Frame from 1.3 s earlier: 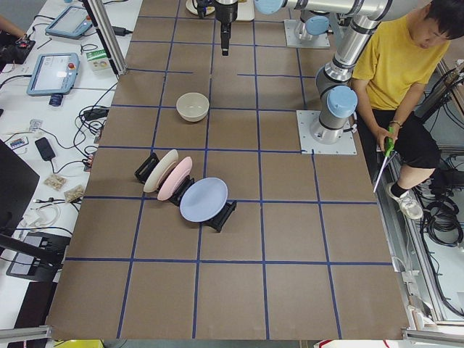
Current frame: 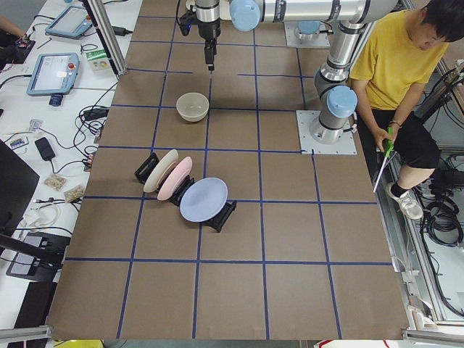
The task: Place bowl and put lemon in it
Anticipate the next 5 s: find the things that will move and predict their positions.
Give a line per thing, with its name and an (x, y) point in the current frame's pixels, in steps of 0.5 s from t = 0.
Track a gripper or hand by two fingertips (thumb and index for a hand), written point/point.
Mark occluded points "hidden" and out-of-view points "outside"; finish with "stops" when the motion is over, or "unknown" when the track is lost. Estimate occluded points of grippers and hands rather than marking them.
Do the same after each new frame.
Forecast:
cream bowl: (193, 107) (193, 107) (193, 107) (193, 107) (193, 107) (192, 105) (194, 96) (200, 81) (207, 66) (210, 62) (211, 64)
right gripper: (211, 71)/(210, 67) (195, 97)/(192, 94) (185, 116)/(181, 112) (188, 118)/(183, 115) (190, 121)/(185, 118) (190, 120)/(185, 118) (191, 111)/(188, 109) (198, 94)/(195, 92) (204, 76)/(202, 74) (206, 73)/(204, 70) (205, 77)/(203, 73)
hand on the right: (389, 133)/(391, 143) (389, 133)/(391, 143) (389, 133)/(392, 143) (389, 133)/(392, 143) (389, 133)/(392, 143) (389, 133)/(392, 143) (395, 122)/(399, 131) (409, 98)/(415, 102) (423, 74)/(431, 74) (428, 66)/(436, 63) (426, 66)/(435, 63)

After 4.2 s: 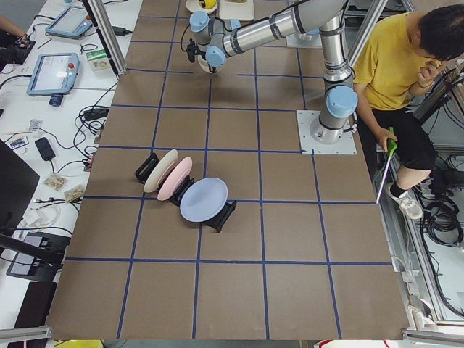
yellow lemon: (207, 2) hidden hidden hidden hidden (212, 61) (212, 64) stops
right gripper: (207, 70)/(204, 68) (205, 74)/(203, 71) (204, 78)/(202, 74) (207, 76)/(206, 71) (215, 67)/(214, 62) (222, 58)/(222, 54) stops
left gripper: (202, 7)/(203, 1) outside outside outside outside (205, 65)/(207, 59) (207, 69)/(208, 62) (208, 71)/(209, 64) (206, 63)/(207, 57) outside outside
hand on the right: (428, 66)/(437, 64) (427, 66)/(436, 63) (426, 65)/(434, 63) (425, 65)/(434, 62) (425, 65)/(434, 62) (425, 65)/(434, 62) (421, 66)/(428, 61) stops

